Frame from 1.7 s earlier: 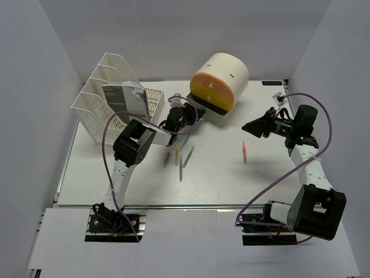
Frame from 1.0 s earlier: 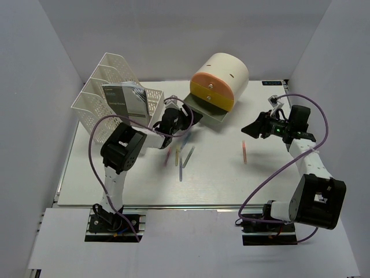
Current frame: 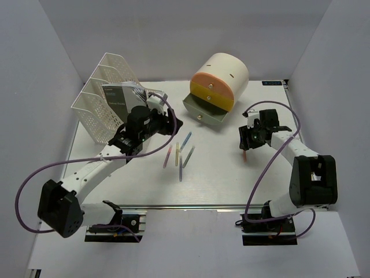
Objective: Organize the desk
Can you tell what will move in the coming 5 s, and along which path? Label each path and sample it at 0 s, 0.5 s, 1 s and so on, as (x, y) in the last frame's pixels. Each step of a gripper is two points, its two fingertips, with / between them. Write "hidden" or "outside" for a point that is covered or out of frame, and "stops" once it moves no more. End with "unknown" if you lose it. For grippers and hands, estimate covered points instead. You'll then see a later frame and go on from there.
orange pen: (244, 152) (244, 152) (244, 153) (239, 142) (217, 112) (207, 105) (211, 108) stops
robot's left gripper: (170, 118)/(182, 122) (158, 119)/(172, 125) (157, 119)/(171, 124) (159, 120)/(172, 125) (165, 125)/(177, 131) (166, 128)/(179, 133) (178, 136)/(180, 137) (176, 154)/(182, 154) (165, 151)/(170, 152) (163, 154)/(169, 156) (165, 155)/(170, 156)
robot's right gripper: (240, 147)/(249, 144) (240, 152)/(248, 150) (245, 149)/(246, 148) (238, 144)/(238, 143) (210, 102)/(211, 101) (205, 106)/(208, 102) (215, 119)/(215, 119) (225, 136)/(226, 135) (224, 141)/(226, 137) (226, 140)/(228, 136) (228, 139)/(230, 136)

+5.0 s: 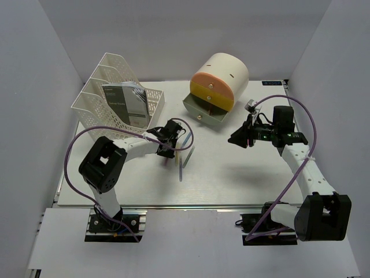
pink pen: (168, 156) (175, 138) (192, 115) (207, 104) (208, 107) (209, 109) (210, 109) hidden hidden hidden (210, 109)
robot's left gripper: (166, 155)/(169, 156) (167, 150)/(167, 150) (197, 104)/(197, 104) (205, 101)/(205, 101) (204, 102)/(206, 97) (195, 113)/(198, 111) (156, 125)/(168, 127) (136, 122)/(149, 124) (132, 122)/(146, 123) stops
robot's right gripper: (228, 139)/(230, 136) (230, 138)/(232, 135) (239, 129)/(239, 129) (246, 125)/(246, 125) (248, 125)/(248, 125) (230, 135)/(233, 132) (200, 150)/(198, 138) (192, 158)/(187, 151) (190, 159)/(186, 153) (190, 157)/(186, 153) (194, 158)/(193, 157)

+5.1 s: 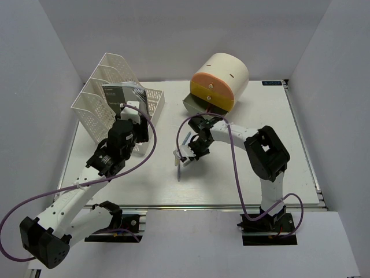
green pen: (193, 159) (202, 149) (209, 112) (208, 107) stops
yellow pen: (177, 153) (177, 153) (177, 153) (177, 153) (177, 153) (177, 153) (177, 153) (177, 153) (177, 153) (176, 152) (178, 138)
robot's left gripper: (132, 123)/(146, 125) (142, 127)/(154, 129) (149, 131)/(160, 134) (156, 134)/(167, 137) (167, 144)/(172, 145) (174, 141)/(179, 141) (173, 142)/(179, 142) (173, 144)/(180, 144) (173, 146)/(178, 146) (174, 146)/(176, 146) (176, 130)/(178, 130)
robot's right gripper: (195, 159)/(195, 158) (204, 150)/(204, 149) (208, 107)/(208, 106) (209, 106)/(212, 103) (213, 115)/(213, 115) (223, 132)/(223, 132) (224, 132)/(224, 132) (227, 131)/(227, 131) (229, 130)/(229, 130) stops

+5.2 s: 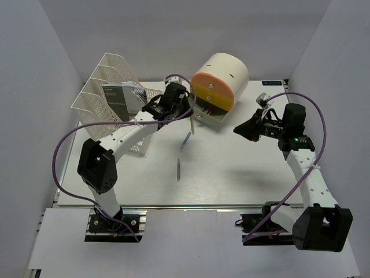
yellow pen: (192, 122) (203, 106) (207, 99) (207, 104) (208, 108) hidden hidden hidden hidden hidden hidden
blue pen: (185, 142) (185, 142) (185, 142) (185, 142) (185, 142) (185, 142) (185, 142) (185, 142) (185, 142) (188, 144) (196, 138)
robot's left gripper: (190, 111)/(192, 111) (201, 94)/(202, 93) (200, 91)/(201, 90) (198, 97)/(201, 92) (196, 105)/(197, 105) (161, 124)/(172, 126) (137, 119)/(149, 121) stops
robot's right gripper: (233, 129)/(234, 128) (238, 128)/(239, 127) (239, 127)/(240, 126) (240, 127)/(241, 126) (229, 138)/(232, 131) (207, 154)/(205, 141) (189, 143)/(184, 134) (187, 145)/(182, 138) (188, 144)/(185, 140) (192, 144)/(191, 142) (198, 149)/(197, 148)

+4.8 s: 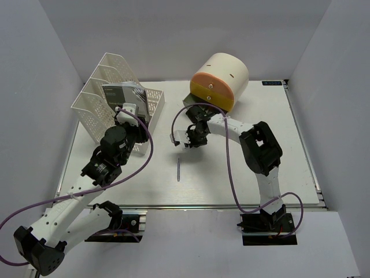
blue pen: (191, 145) (203, 128) (208, 116) (209, 108) hidden hidden hidden hidden hidden hidden hidden
purple pen: (179, 169) (179, 169) (179, 169) (179, 169) (179, 169) (179, 169) (180, 167) (187, 153) (202, 115) (208, 107) (206, 107)
robot's left gripper: (136, 120)/(147, 121) (138, 121)/(149, 123) (147, 125)/(159, 127) (162, 137)/(173, 138) (171, 152)/(179, 152) (174, 164)/(183, 164) (179, 165)/(182, 165) (190, 154)/(191, 154) (204, 106)/(205, 105) (207, 103)/(207, 102) (204, 103)/(207, 96)
robot's right gripper: (196, 147)/(196, 146) (199, 142)/(200, 141) (211, 110)/(211, 109) (210, 112)/(213, 108) (217, 116)/(217, 116) (223, 129)/(223, 129) (227, 128)/(227, 128) (229, 129)/(233, 124) (237, 123)/(237, 123) (241, 121)/(241, 121) (241, 122)/(242, 121)

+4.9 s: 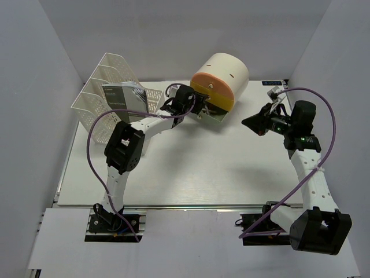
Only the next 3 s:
gray-green drawer: (207, 109) (207, 109) (207, 109) (208, 107) (212, 101) stops
robot's left gripper: (204, 103)/(207, 96) (200, 107)/(200, 107) (167, 130)/(176, 133) (153, 118)/(166, 122) (152, 119)/(165, 123) (151, 118)/(164, 123) (151, 120)/(167, 126)
robot's right gripper: (242, 121)/(242, 120) (227, 133)/(227, 133) (206, 123)/(206, 123) (207, 118)/(207, 118) (210, 110)/(210, 110) (211, 107)/(211, 107) (203, 115)/(207, 111)

